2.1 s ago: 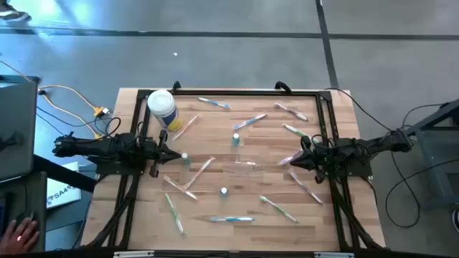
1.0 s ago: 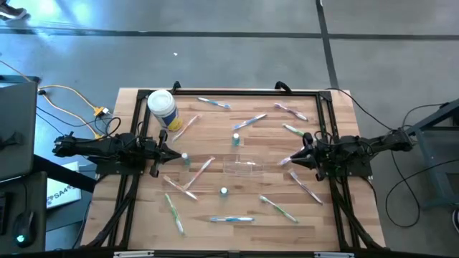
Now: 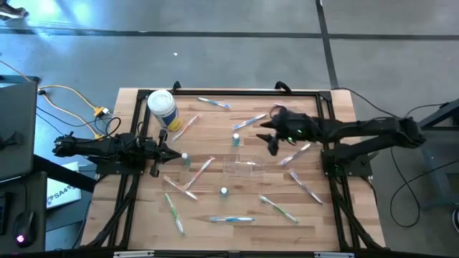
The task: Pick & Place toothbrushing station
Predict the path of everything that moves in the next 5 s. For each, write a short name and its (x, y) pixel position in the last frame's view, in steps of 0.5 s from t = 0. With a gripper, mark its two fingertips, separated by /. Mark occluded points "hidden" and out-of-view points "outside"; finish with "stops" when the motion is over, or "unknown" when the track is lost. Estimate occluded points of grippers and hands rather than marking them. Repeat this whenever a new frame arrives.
small teal bottle with white cap: (236, 140) (236, 140) (236, 140) (236, 140) (236, 140) (236, 140) (236, 140) (237, 138) (240, 142) (242, 155) (243, 164)
robot's left gripper: (182, 157)/(182, 157) (182, 150)/(182, 155) stops
robot's right gripper: (255, 134)/(259, 126) (239, 137)/(243, 126) (234, 138)/(238, 128) (233, 139)/(237, 130) (232, 140)/(236, 130) (233, 139)/(236, 131) (234, 137)/(235, 133) (235, 136)/(236, 132) (243, 137)/(244, 133) (250, 163)/(249, 158) (242, 164)/(241, 160)

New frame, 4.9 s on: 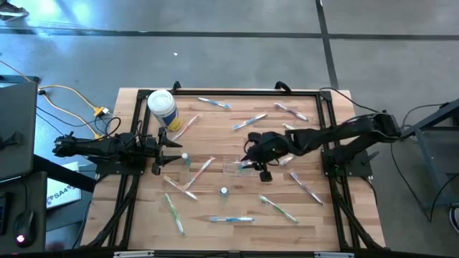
robot's right gripper: (242, 167)/(241, 162) (243, 159)/(242, 155) (241, 160)/(240, 156) (240, 161)/(239, 157) (240, 165)/(238, 155) (242, 159)/(241, 148) (267, 157)/(267, 145) (288, 156)/(290, 145) (291, 160)/(292, 150) (290, 165)/(290, 155) (290, 165)/(290, 161)

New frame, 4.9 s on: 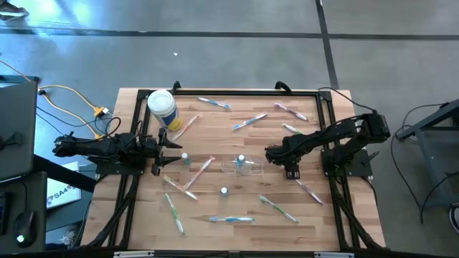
purple and white toothbrush: hidden (298, 159) (294, 153) (289, 145) (282, 140) (267, 149) (260, 145) (259, 150) (258, 152) (257, 153) (255, 155)
robot's right gripper: (290, 166)/(290, 159) (291, 161)/(291, 160) (296, 151)/(296, 151) (284, 141)/(284, 141) (264, 143)/(264, 143) (267, 148)/(267, 148) (260, 143)/(260, 143) (258, 149)/(258, 149) (258, 151)/(258, 151) (254, 151)/(254, 151) (253, 152)/(254, 151)

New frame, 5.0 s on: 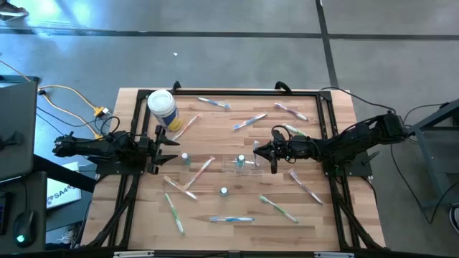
robot's right gripper: (253, 152)/(254, 151) (254, 154)/(254, 151) (253, 156)/(254, 148) (258, 158)/(259, 149) (287, 185)/(280, 177) (294, 178)/(290, 171) (304, 177)/(306, 172) (301, 177)/(305, 173) (299, 177)/(303, 172) (295, 183)/(298, 177) (298, 181)/(302, 176)

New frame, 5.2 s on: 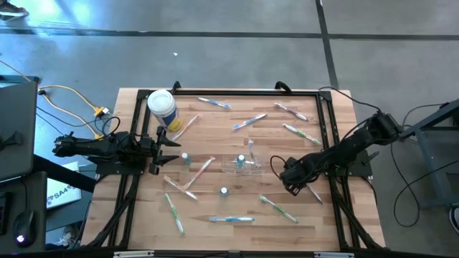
purple and white toothbrush: (307, 186) (307, 184) (307, 182) (300, 177) (274, 167) (257, 166) (249, 166) (248, 162) (245, 157) stops
robot's left gripper: (182, 148)/(180, 158) (182, 148)/(180, 158) (182, 147)/(180, 157) (180, 146)/(178, 156) (181, 140)/(179, 155) (203, 144)/(201, 160) (237, 154)/(233, 171) (250, 155)/(246, 172) (252, 149)/(249, 166) (251, 152)/(250, 162) (250, 158)/(250, 159)
robot's right gripper: (298, 182)/(302, 177) (300, 181)/(300, 180) (304, 176)/(305, 176) (293, 171)/(294, 171) (270, 168)/(270, 168) (256, 168)/(256, 168) (249, 168)/(249, 168) (247, 164)/(247, 164) (244, 158)/(244, 158) stops

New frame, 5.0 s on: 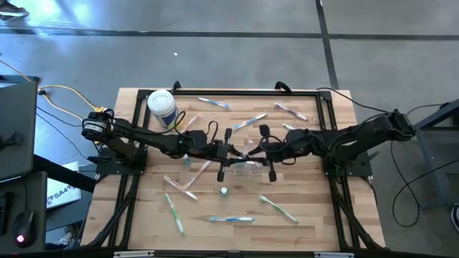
purple and white toothbrush: (245, 155) (246, 154) (244, 156) (232, 155) (224, 150) (228, 147) (229, 150) (231, 152) (232, 154) stops
robot's left gripper: (250, 158)/(250, 159) (250, 157)/(250, 158) (246, 159)/(246, 160) (232, 152)/(232, 153) (229, 147)/(229, 148) (233, 145)/(233, 145) (234, 149)/(234, 149) (236, 151)/(236, 152) (237, 153)/(237, 154) (238, 157)/(238, 158) (236, 160)/(235, 162)
robot's right gripper: (243, 159)/(243, 157) (246, 162)/(245, 148) (262, 166)/(261, 152) (267, 167)/(267, 154) (266, 153)/(269, 140) stops

